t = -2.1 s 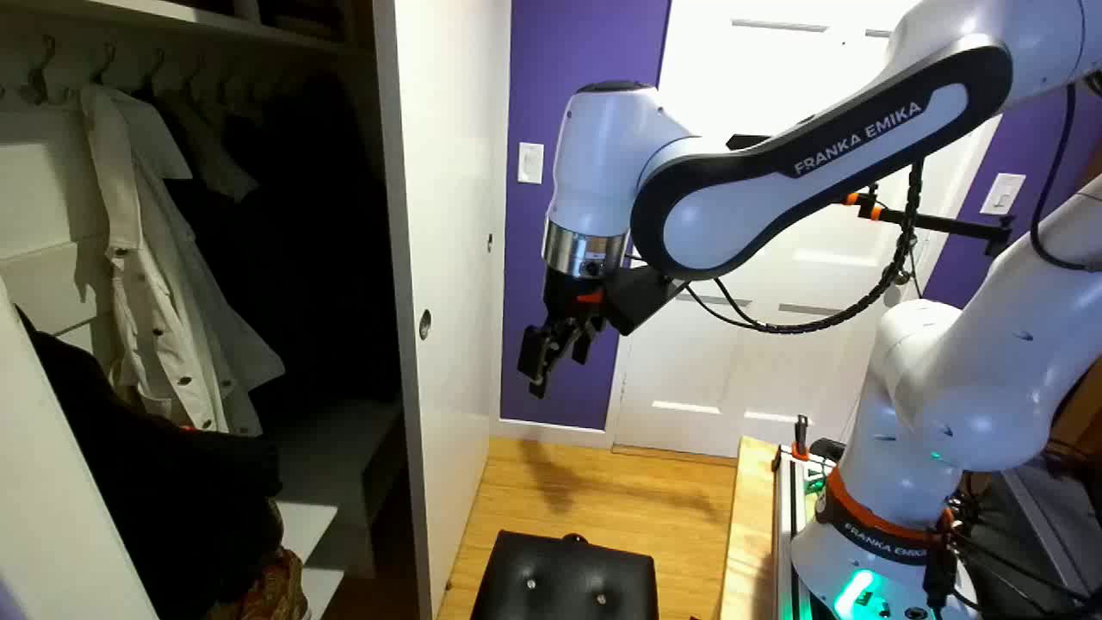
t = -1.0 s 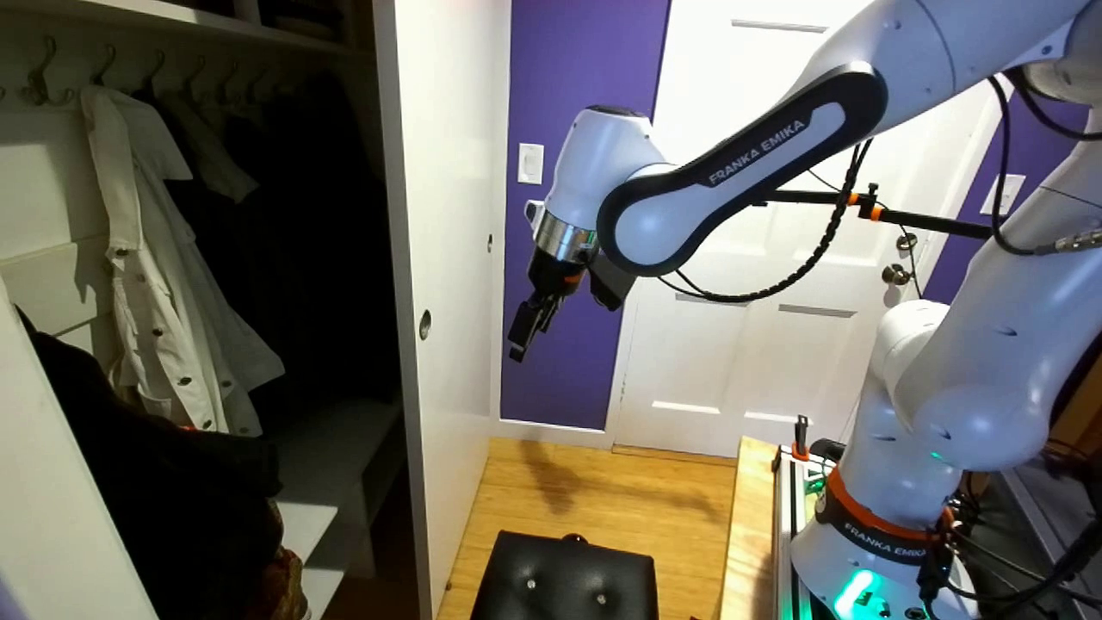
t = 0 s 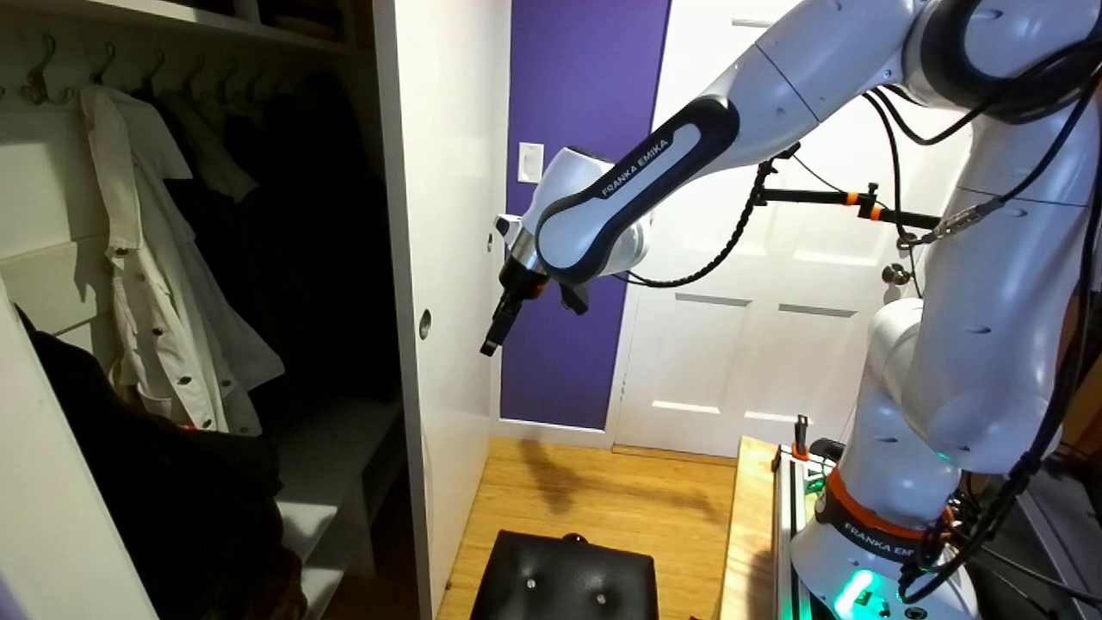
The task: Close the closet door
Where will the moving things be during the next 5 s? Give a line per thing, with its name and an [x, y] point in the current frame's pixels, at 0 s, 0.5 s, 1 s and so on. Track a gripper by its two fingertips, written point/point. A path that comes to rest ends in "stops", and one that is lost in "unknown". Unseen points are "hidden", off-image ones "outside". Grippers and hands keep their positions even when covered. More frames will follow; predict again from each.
white sliding closet door: [443, 255] [443, 255] [443, 255] [443, 255] [443, 255] [443, 255] [443, 255] [441, 255] [432, 259] [415, 266] [396, 269]
gripper: [496, 325]/[487, 353] [493, 318]/[482, 344] [489, 322]/[478, 338] [466, 326]/[464, 328] [443, 327]/[443, 327] [426, 330]/[426, 330] [423, 330]/[423, 330] [421, 332]/[421, 332] [413, 343]/[413, 343] [392, 370]/[392, 370] [360, 412]/[360, 413]

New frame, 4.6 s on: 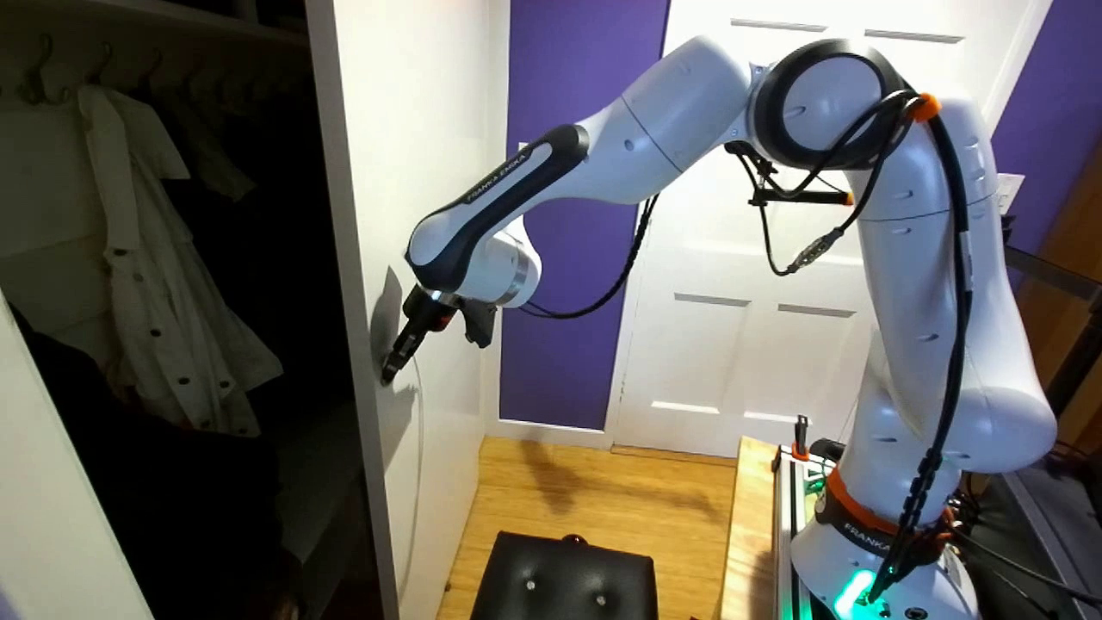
white sliding closet door: [411, 267] [392, 270] [372, 273] [356, 276] stops
gripper: [387, 377]/[387, 378] [354, 422]/[353, 422] [322, 462]/[322, 463] [323, 459]/[323, 459] [374, 448]/[373, 448] [372, 448]/[371, 448] [359, 469]/[359, 469] [346, 457]/[346, 458] [333, 457]/[332, 457] stops

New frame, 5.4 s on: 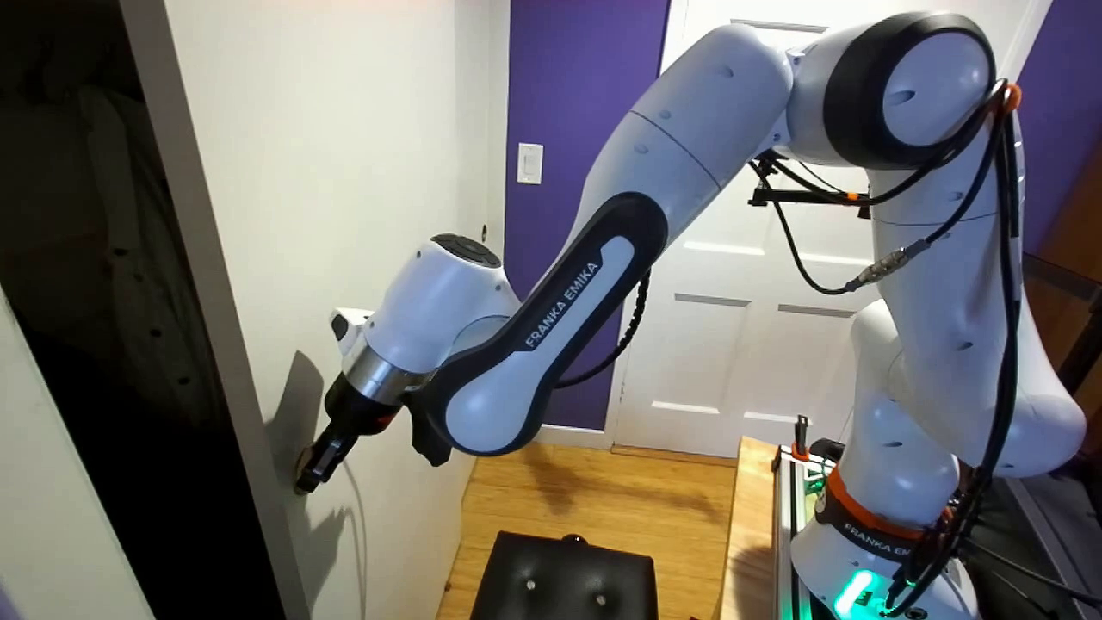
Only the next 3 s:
white sliding closet door: [336, 277] [277, 284] [241, 289] stops
gripper: [307, 483]/[307, 484] [247, 560]/[247, 561] [226, 583]/[226, 584] [299, 567]/[298, 568] [403, 496]/[377, 523] [511, 408]/[479, 445] unknown

